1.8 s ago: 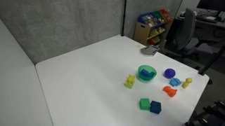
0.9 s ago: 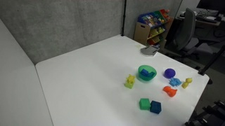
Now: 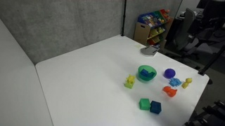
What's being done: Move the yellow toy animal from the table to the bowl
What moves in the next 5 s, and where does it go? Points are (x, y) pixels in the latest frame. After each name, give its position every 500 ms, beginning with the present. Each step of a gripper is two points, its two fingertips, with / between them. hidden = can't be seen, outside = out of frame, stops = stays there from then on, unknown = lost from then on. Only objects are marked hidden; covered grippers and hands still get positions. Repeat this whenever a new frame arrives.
gripper: (206, 39)/(190, 42) (214, 56)/(197, 57) (216, 63)/(199, 63) (213, 61)/(197, 61) (208, 69)/(193, 68) (204, 76)/(190, 75) (202, 80)/(189, 79) (199, 81)/(186, 80) (193, 79)/(188, 78) (188, 71)/(188, 71) (192, 71)/(186, 71)

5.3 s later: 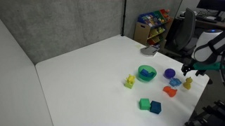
yellow toy animal: (188, 83) (188, 83) (189, 84) (188, 76) (182, 69) (168, 63) (155, 62) (151, 67) stops
gripper: (196, 75)/(185, 75) (198, 80)/(185, 80) (195, 82)/(188, 82) (193, 77)/(188, 77) (188, 67)/(183, 67) (172, 60)/(167, 60) (158, 61)/(153, 61) (157, 63)/(150, 63) (163, 53)/(152, 53) (173, 43)/(161, 44) (185, 35)/(173, 36)

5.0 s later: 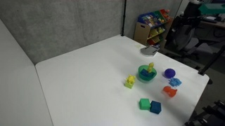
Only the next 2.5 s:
gripper: (185, 35)/(173, 36) (193, 29)/(180, 30) (194, 29)/(181, 31) (196, 20)/(183, 20) (221, 13)/(211, 12) outside/(224, 14)

